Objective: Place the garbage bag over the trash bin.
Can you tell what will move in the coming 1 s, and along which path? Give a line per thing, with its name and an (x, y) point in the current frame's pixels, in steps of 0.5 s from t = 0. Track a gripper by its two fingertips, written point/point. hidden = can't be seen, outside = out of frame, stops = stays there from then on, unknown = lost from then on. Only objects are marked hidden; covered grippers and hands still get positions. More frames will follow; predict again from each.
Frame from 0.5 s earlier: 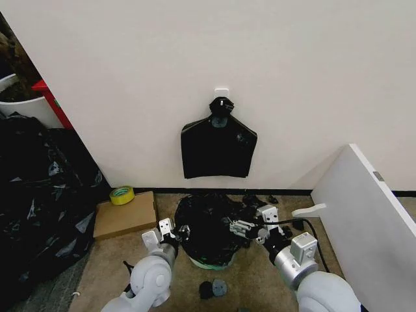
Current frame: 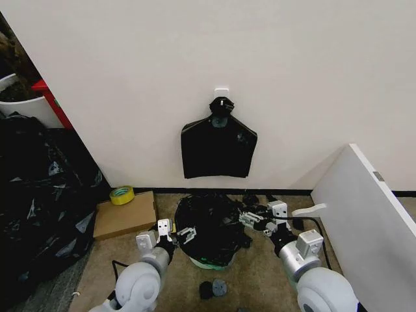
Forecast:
robot's left gripper: (174, 227)/(195, 224) (139, 202)/(168, 203) (128, 210)/(163, 212)
robot's right gripper: (264, 195)/(238, 201) (306, 203)/(275, 202) (319, 215)/(284, 214)

